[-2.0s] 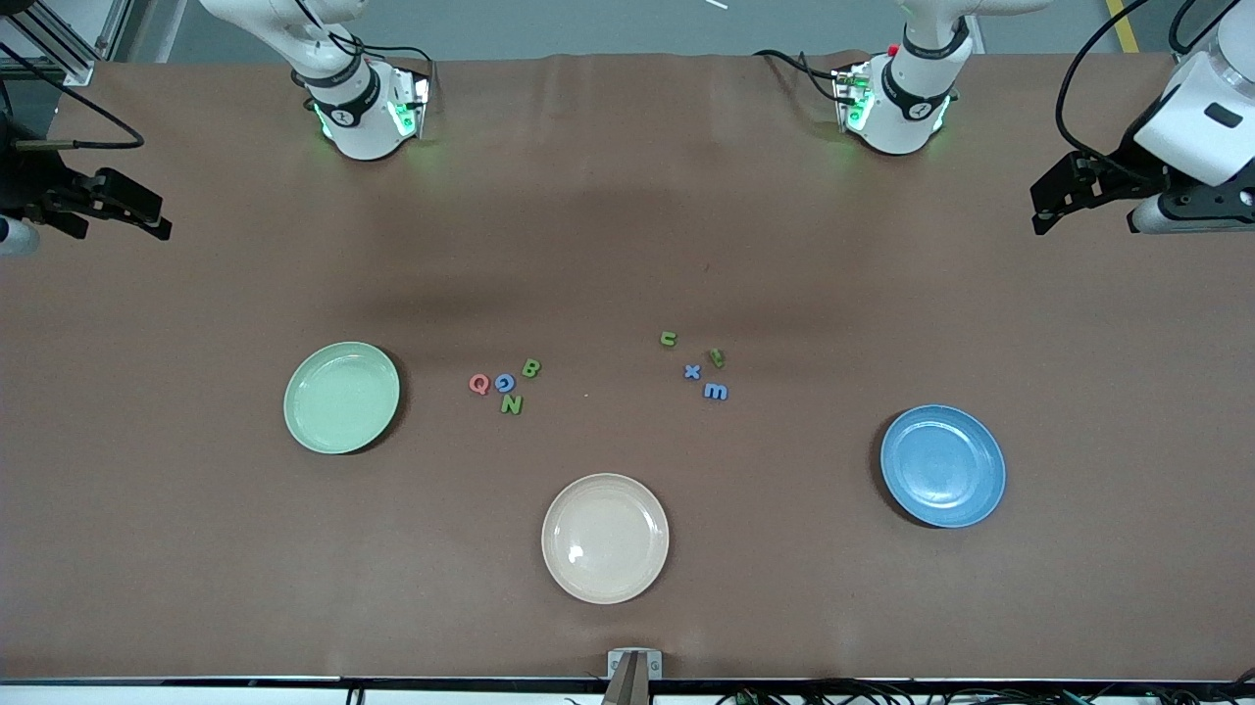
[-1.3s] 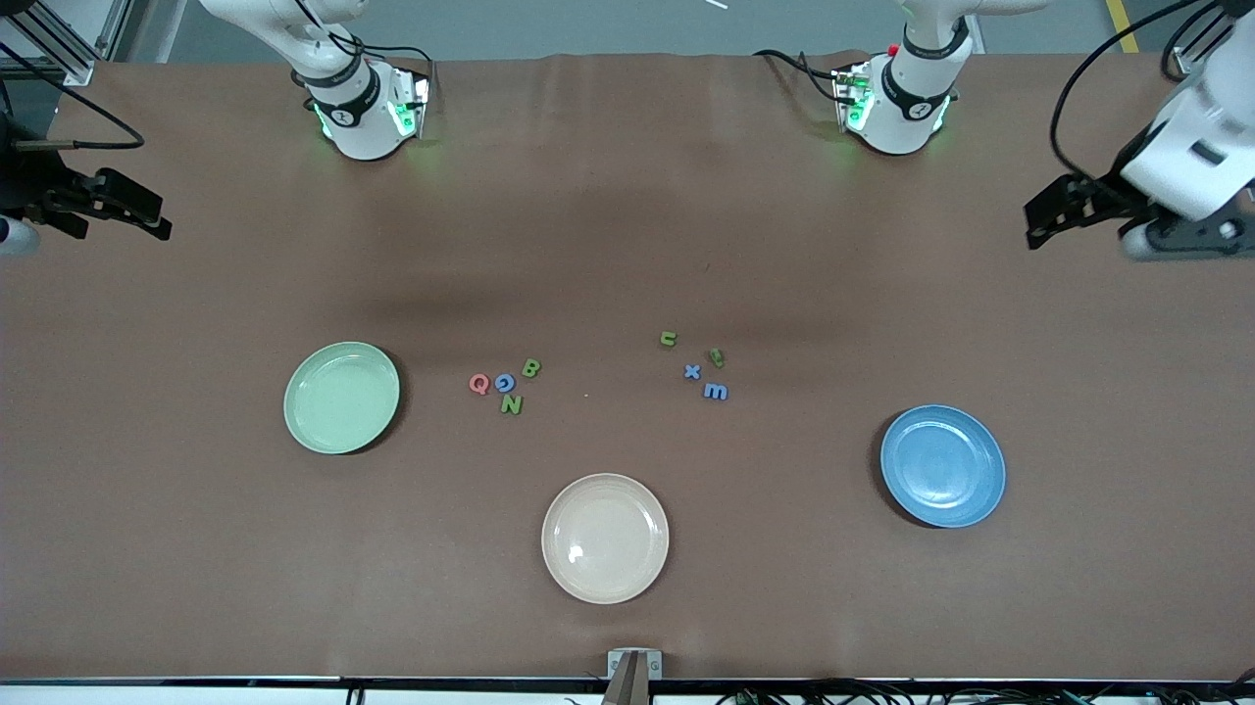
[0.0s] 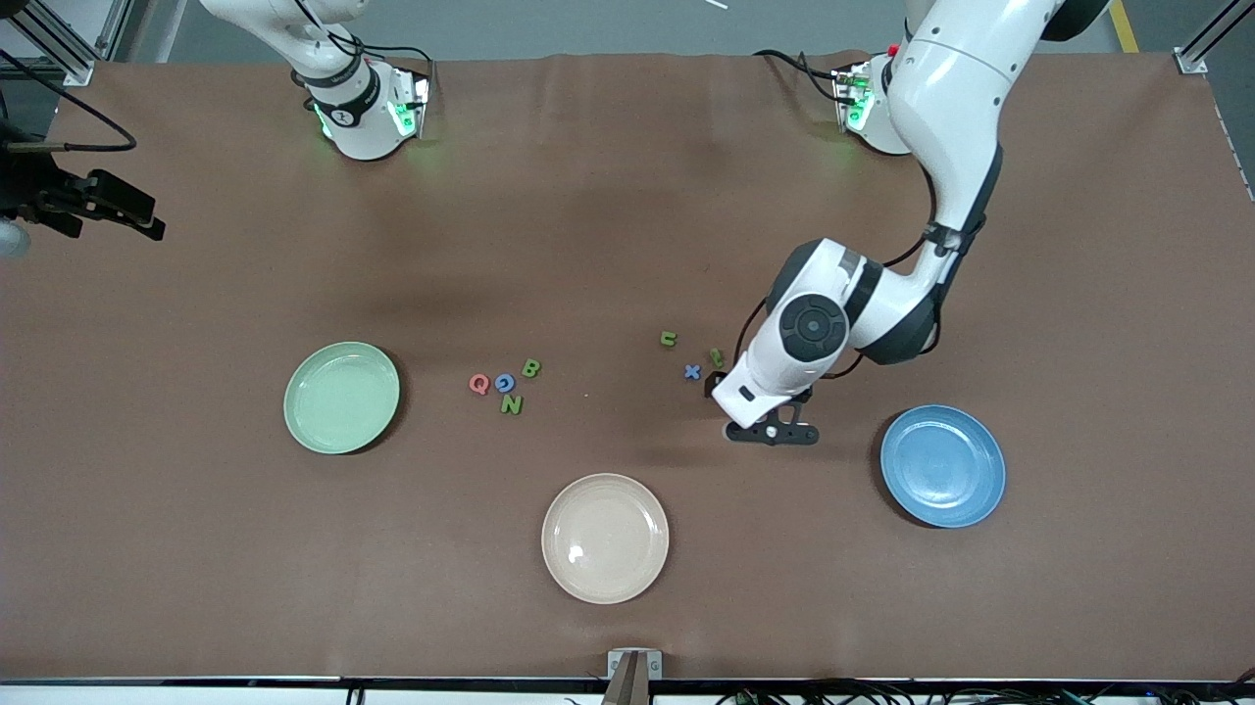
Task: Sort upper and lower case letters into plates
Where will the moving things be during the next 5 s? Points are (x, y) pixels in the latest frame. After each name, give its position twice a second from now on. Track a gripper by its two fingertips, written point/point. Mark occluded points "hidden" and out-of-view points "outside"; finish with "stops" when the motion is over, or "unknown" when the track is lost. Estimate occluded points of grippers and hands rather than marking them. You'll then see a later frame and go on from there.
robot's left gripper: (721, 398)/(774, 401) (696, 397)/(741, 401) (697, 394)/(736, 398) (699, 395)/(733, 398) (704, 394)/(726, 396) (745, 415)/(768, 415) (870, 447)/(893, 442) (936, 455)/(961, 448) (889, 440)/(942, 427) (781, 404)/(825, 386) (716, 384)/(748, 366)
robot's right gripper: (85, 232)/(161, 234) (83, 228)/(159, 229) (77, 222)/(154, 224) (87, 265)/(162, 267) (135, 358)/(203, 362) (220, 325)/(266, 368) (295, 337)/(310, 394) (428, 358)/(434, 410) (460, 366)/(464, 415) (477, 366)/(482, 413) (478, 368)/(482, 411)

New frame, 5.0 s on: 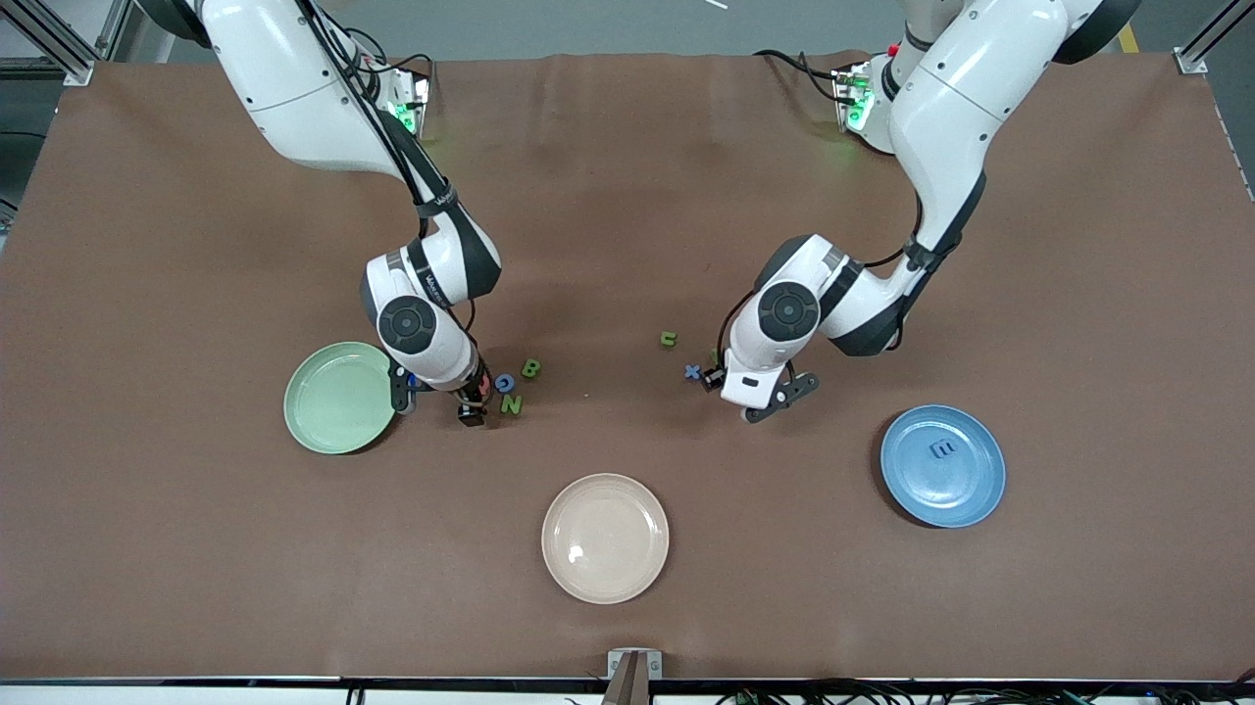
green letter p: (716, 356) hidden hidden hidden hidden hidden hidden hidden (926, 462) stops
robot's left gripper: (715, 383)/(746, 365) (702, 370)/(727, 353) (709, 363)/(716, 358) (755, 395)/(759, 391) (891, 447)/(896, 444) (907, 462)/(937, 445) (798, 430)/(839, 398) (695, 389)/(726, 356) (679, 381)/(705, 352) (684, 378)/(703, 357) (698, 387)/(707, 377)
robot's right gripper: (478, 368)/(482, 411) (485, 368)/(489, 400) (481, 375)/(482, 383) (470, 374)/(473, 393) (472, 381)/(473, 385) (446, 379)/(447, 383) (357, 378)/(359, 381) (357, 367)/(359, 369) (346, 363)/(353, 373) (367, 355)/(391, 396) (448, 354)/(466, 400)

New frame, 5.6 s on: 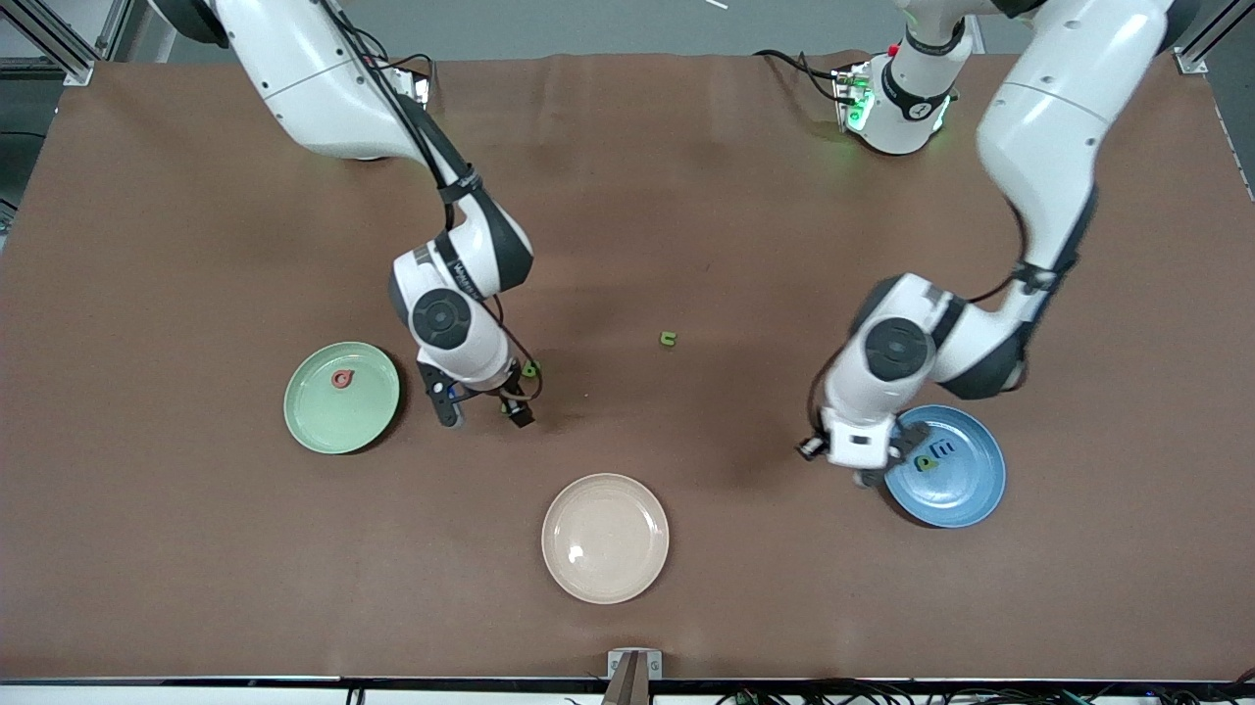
green letter B: (531, 368) hidden hidden (531, 368) (531, 368) (531, 368) hidden hidden hidden (366, 399) (369, 403)
robot's left gripper: (819, 451)/(830, 441) (920, 467)/(933, 460) (958, 472)/(980, 463) (906, 469)/(956, 448) (773, 422)/(818, 395) (696, 387)/(730, 352) (666, 366)/(686, 329) (657, 356)/(673, 325) (659, 352)/(673, 327) (662, 352)/(669, 341) (701, 405)/(710, 394)
robot's right gripper: (507, 368)/(527, 412) (520, 353)/(551, 390) (516, 348)/(547, 381) (516, 346)/(543, 373) (519, 349)/(541, 371) (525, 356)/(535, 366) (506, 361)/(516, 371) (416, 363)/(429, 372) (377, 374)/(391, 380) (360, 395)/(373, 400) (352, 392)/(382, 405)

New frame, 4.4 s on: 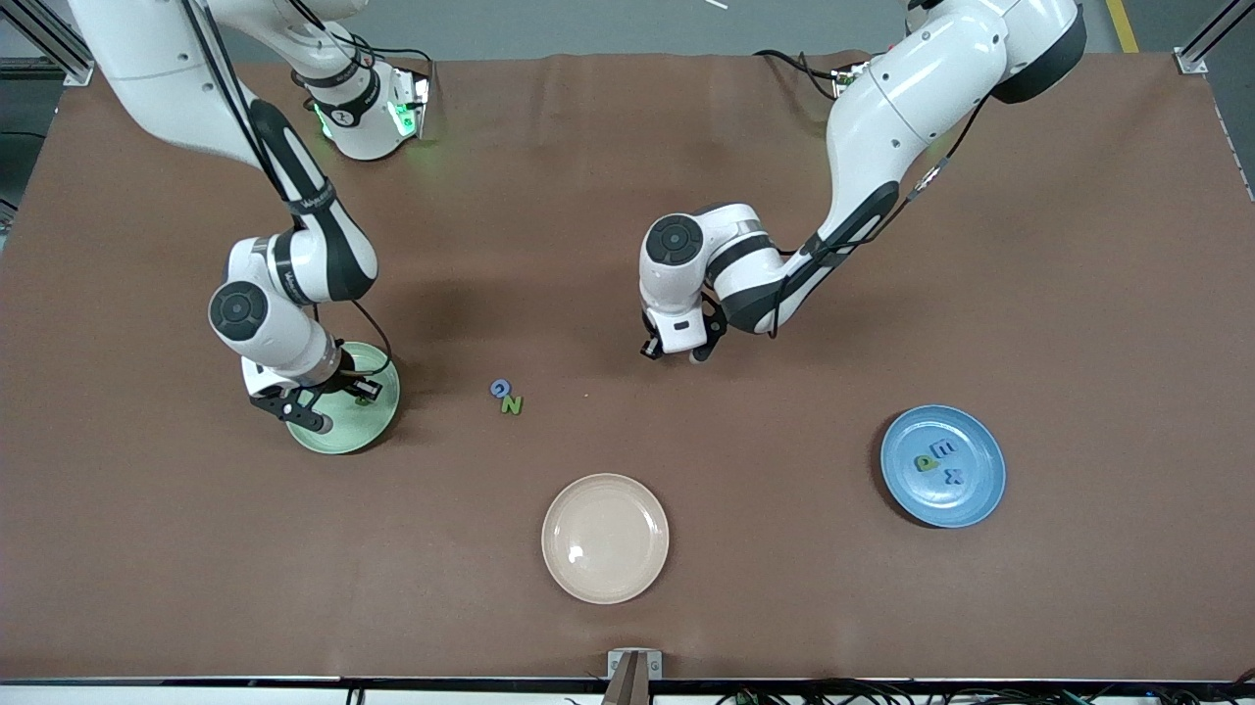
robot's left gripper: (661, 349)/(667, 338) (680, 393)/(688, 382) (812, 437)/(823, 426) (911, 451)/(924, 442) (961, 456)/(974, 449) (953, 462)/(980, 449) (975, 474)/(1031, 448) (1026, 442)/(1104, 428) (1004, 371)/(1088, 360) (995, 304)/(1082, 292) (1022, 249)/(1107, 237)
robot's right gripper: (360, 392)/(373, 397) (359, 396)/(381, 405) (337, 391)/(383, 413) (429, 391)/(478, 404) (474, 395)/(524, 400) (484, 405)/(526, 411) (497, 401)/(535, 406) (494, 405)/(529, 410) (498, 408)/(520, 411) (451, 415)/(469, 418) (350, 414)/(369, 415)

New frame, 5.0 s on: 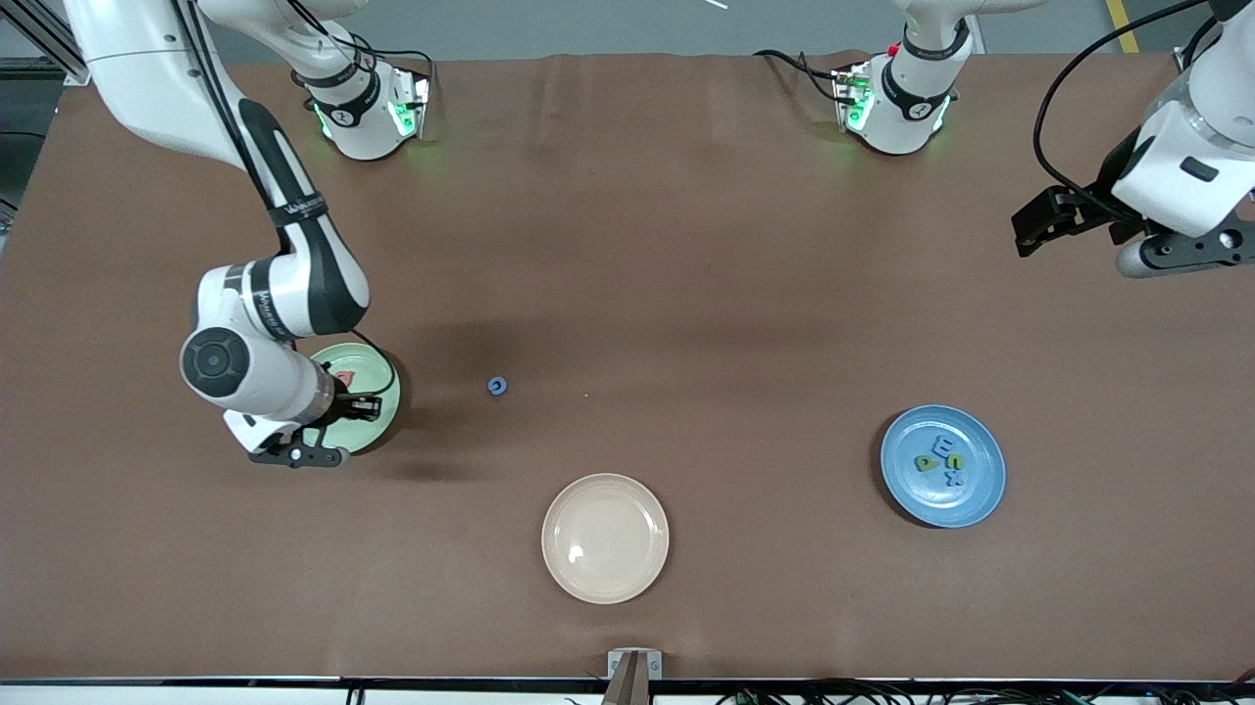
robot's left gripper: (1023, 250)/(1108, 238) (1052, 219)/(1134, 214) (1010, 204)/(1094, 203) (1039, 208)/(1123, 204) (1038, 208)/(1122, 204) (1034, 208)/(1118, 204) (1033, 206)/(1117, 203) (1033, 206)/(1116, 203) (1019, 204)/(1103, 202) stops
robot's right gripper: (353, 415)/(372, 415) (352, 398)/(370, 398) (311, 405)/(329, 404) (310, 407)/(339, 405) (330, 401)/(379, 404) (439, 371)/(485, 384) (468, 376)/(508, 390) (481, 381)/(515, 394) (488, 386)/(504, 392) (422, 404)/(440, 409) (326, 430)/(345, 432)

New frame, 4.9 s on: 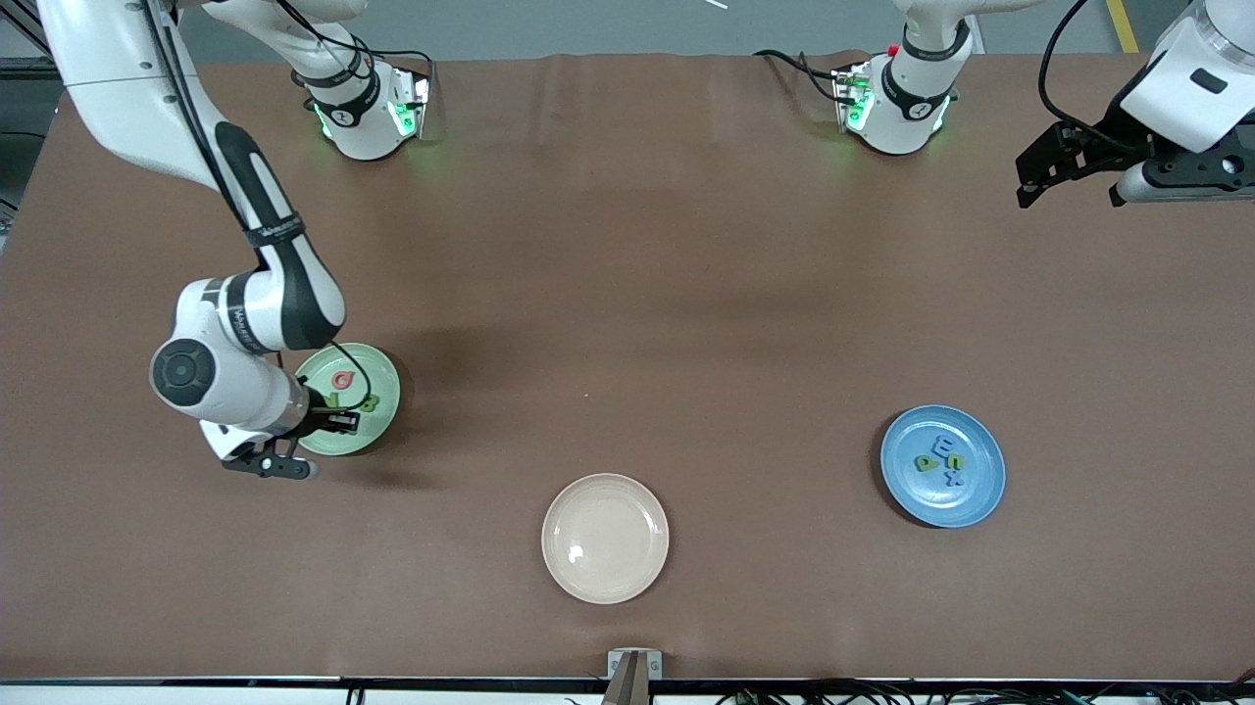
robot's left gripper: (1023, 203)/(1108, 201) (1018, 215)/(1101, 214) (1018, 220)/(1101, 218) (1017, 222)/(1099, 220) (1016, 222)/(1099, 220) (1014, 225)/(1096, 224) (1011, 230)/(1092, 229) (1020, 230)/(1103, 229) (1023, 234)/(1105, 232) (1024, 236)/(1107, 235) (1040, 236)/(1124, 234)
robot's right gripper: (336, 426)/(354, 428) (333, 433)/(351, 435) (329, 431)/(356, 433) (289, 407)/(342, 411) (217, 347)/(278, 353) (140, 332)/(209, 341) (134, 324)/(205, 333) (139, 328)/(210, 332) (115, 301)/(187, 306) (103, 257)/(177, 263) (93, 237)/(168, 243)

